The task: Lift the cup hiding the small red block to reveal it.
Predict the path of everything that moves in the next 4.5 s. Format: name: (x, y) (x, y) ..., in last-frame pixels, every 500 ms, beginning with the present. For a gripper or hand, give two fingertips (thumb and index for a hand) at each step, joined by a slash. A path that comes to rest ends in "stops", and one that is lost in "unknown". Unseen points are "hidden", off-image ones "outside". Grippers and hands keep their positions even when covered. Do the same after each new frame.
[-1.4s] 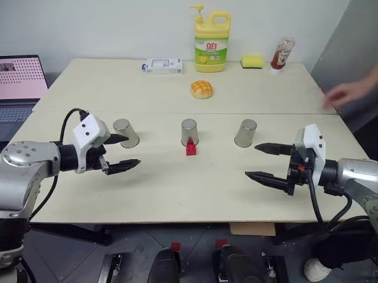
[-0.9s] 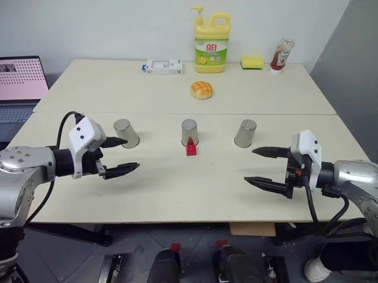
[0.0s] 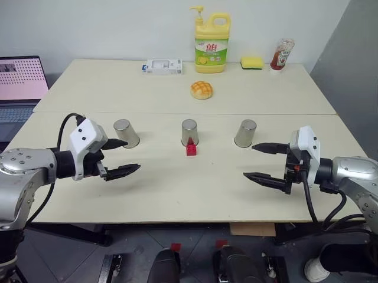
small red block: (191, 150) (191, 150) hidden hidden hidden hidden hidden hidden hidden (135, 137)
steel cup: (190, 132) (190, 132) (191, 140) (166, 122) (143, 125) (136, 129) (130, 131) (119, 131) (108, 130) (102, 131)
steel cup: (126, 133) (126, 133) (126, 133) (160, 134) (183, 133) (186, 132) stops
left gripper: (128, 143)/(141, 166) (128, 143)/(141, 165) (128, 141)/(141, 163) (128, 140)/(140, 162) (124, 136)/(138, 155) (117, 129)/(134, 143) (116, 124)/(134, 135) (111, 122)/(126, 132) (106, 121)/(119, 130) (103, 121)/(114, 129)
right gripper: (252, 147)/(243, 174) (252, 147)/(243, 173) (252, 148)/(243, 174) (252, 148)/(244, 175) (244, 149)/(236, 176) (229, 150)/(224, 179) (220, 150)/(216, 180) (219, 149)/(215, 180) stops
hand on the left: outside (230, 106)/(214, 101) (205, 138)/(188, 135) (172, 129)/(162, 115) outside outside outside outside outside outside
hand on the right: outside outside (258, 67)/(255, 46) (190, 117)/(177, 118) outside outside outside outside outside outside

